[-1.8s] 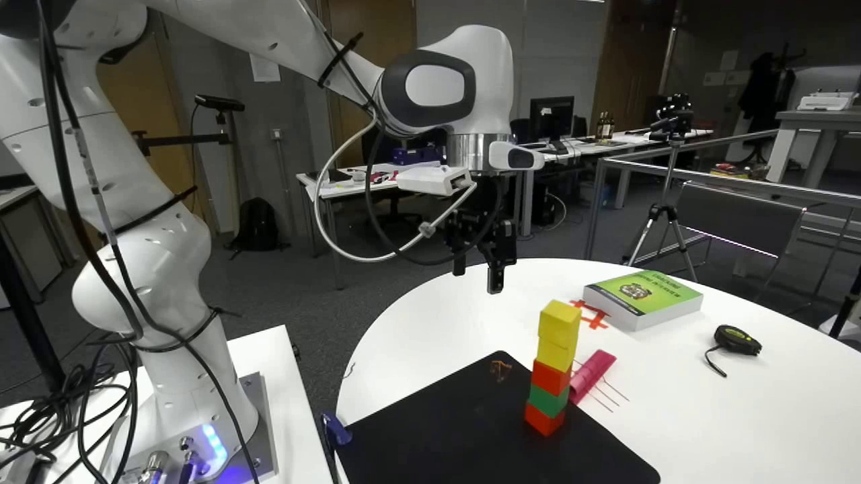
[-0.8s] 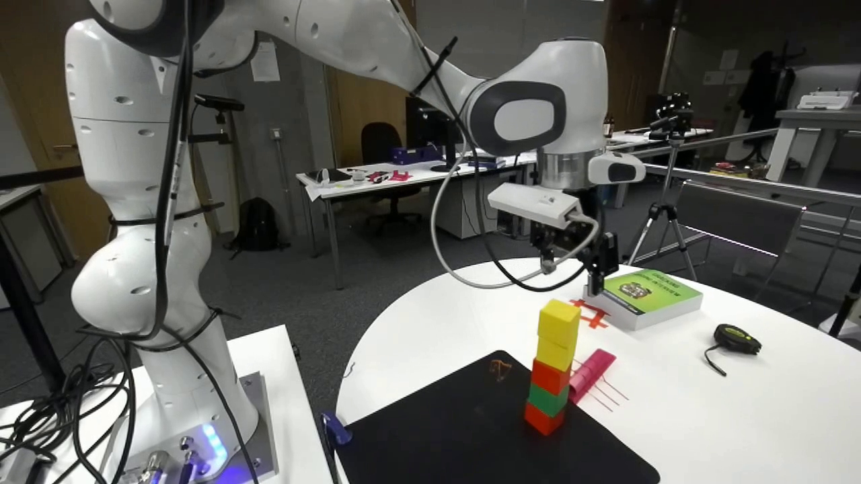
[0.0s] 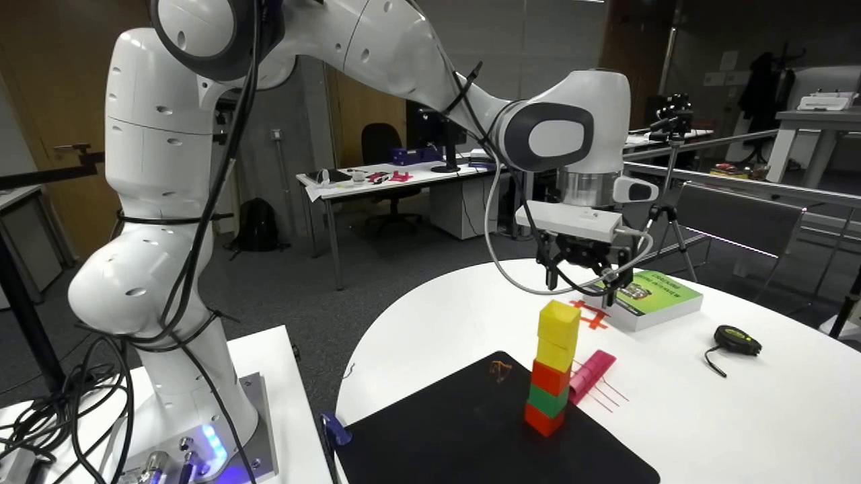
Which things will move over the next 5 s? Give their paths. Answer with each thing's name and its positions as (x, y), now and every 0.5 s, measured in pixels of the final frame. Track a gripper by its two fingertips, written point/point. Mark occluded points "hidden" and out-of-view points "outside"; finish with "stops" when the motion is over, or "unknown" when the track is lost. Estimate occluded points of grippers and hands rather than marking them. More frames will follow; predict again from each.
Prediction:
yellow cube: (558, 323) (558, 323) (558, 323) (558, 323) (558, 323) (558, 323) (558, 323) (564, 325) (548, 317) (526, 306) (499, 310)
gripper: (606, 308)/(555, 292) (603, 317)/(547, 303) (579, 317)/(525, 302) (577, 313)/(523, 300) (590, 312)/(537, 299) (590, 316)/(538, 302) (590, 324)/(540, 308) (585, 332)/(554, 321) (586, 325)/(556, 314) (552, 309)/(526, 298) (499, 318)/(476, 310)

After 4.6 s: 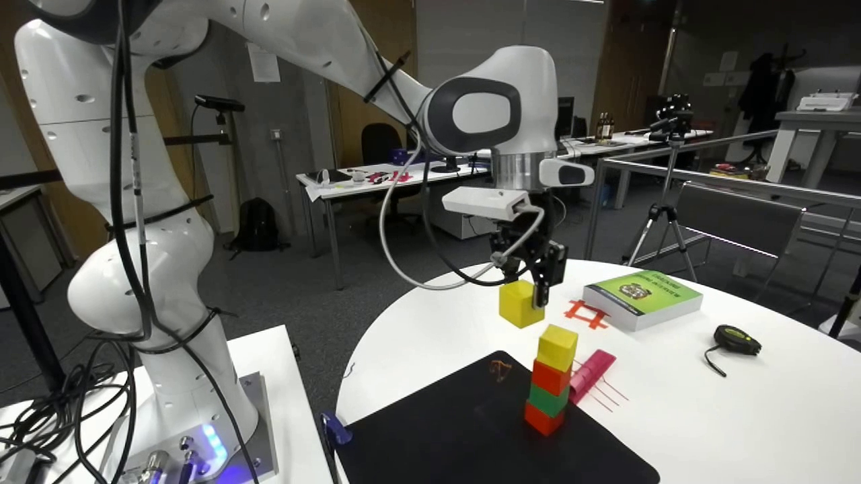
yellow cube: (522, 304) (493, 311) (470, 324) (452, 351) (430, 380) (426, 386) (433, 386) (438, 387) (439, 384) (447, 383) (452, 388)
gripper: (542, 310)/(517, 299) (494, 319)/(471, 310) (494, 321)/(470, 313) (467, 359)/(446, 348) (445, 386)/(426, 375) (437, 392)/(418, 380) (454, 385)/(435, 374) (449, 391)/(431, 379) (452, 385)/(435, 374) (459, 384)/(441, 373) (465, 389)/(443, 376)

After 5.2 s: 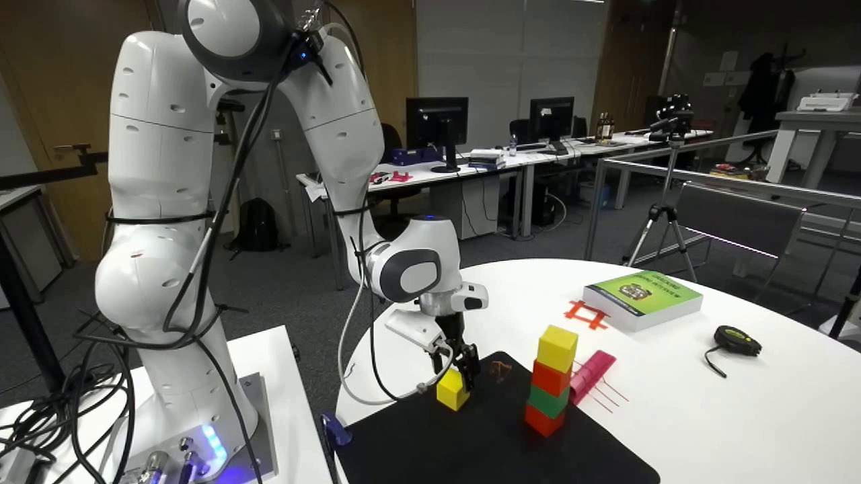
gripper: (468, 388)/(440, 372) (477, 373)/(446, 359) (497, 319)/(464, 311) (533, 292)/(491, 287) (572, 309)/(518, 304) (580, 345)/(528, 327) (592, 344)/(541, 325) (588, 336)/(536, 321) (594, 342)/(540, 330) (595, 350)/(542, 338) (580, 353)/(548, 345)

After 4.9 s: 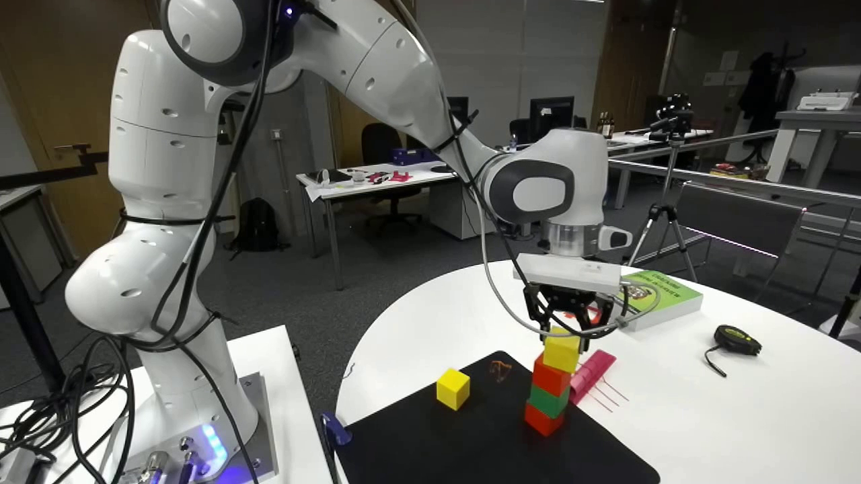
yellow cube: (561, 350) (529, 348) (477, 345) (452, 341) (453, 346) (449, 351) (445, 355) (445, 355) (445, 355) (447, 360) (450, 366)
gripper: (581, 353)/(549, 345) (551, 353)/(521, 344) (489, 349)/(463, 338) (467, 340)/(444, 333) (466, 349)/(443, 343) (462, 356)/(440, 350) (458, 358)/(436, 350) (458, 358)/(436, 351) (460, 356)/(436, 349) (460, 362)/(437, 354) (465, 369)/(442, 360)

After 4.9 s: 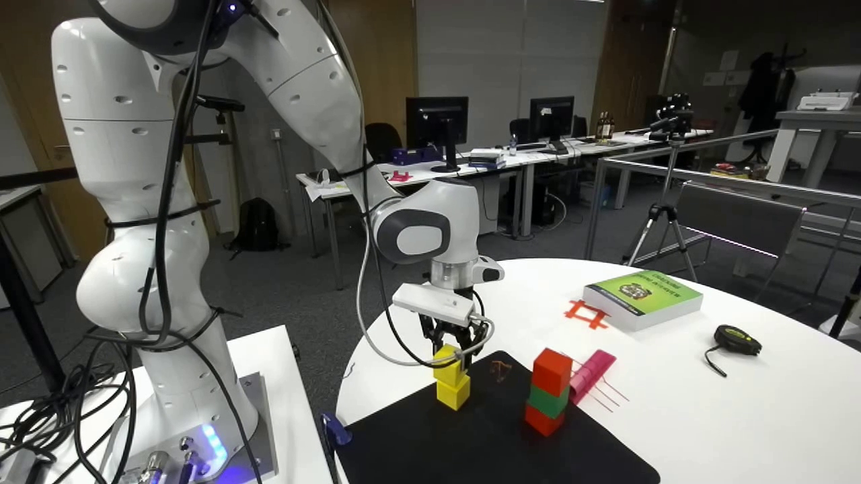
gripper: (464, 368)/(441, 360) (465, 370)/(443, 361) (464, 372)/(442, 362) (462, 377)/(441, 367) (466, 373)/(444, 363) (466, 373)/(445, 363) (466, 374)/(445, 364) (475, 374)/(440, 357) (492, 351)/(455, 337) (539, 317)/(497, 305) (580, 342)/(533, 325)

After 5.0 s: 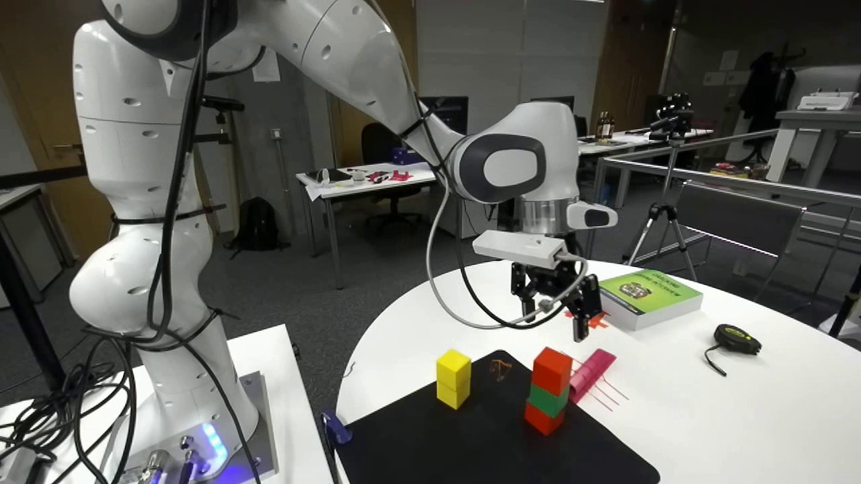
red cube: (552, 372) (552, 372) (552, 372) (552, 372) (552, 370) (549, 366) (542, 400) (534, 437) (524, 440) (518, 442) (521, 464)
gripper: (580, 342)/(533, 325) (584, 366)/(534, 346) (580, 364)/(529, 348) (580, 373)/(530, 357) (567, 378)/(538, 368) (571, 369)/(541, 358) (567, 409)/(534, 391) (551, 455)/(520, 431) (544, 455)/(514, 432) (536, 457)/(508, 434) outside/(513, 458)

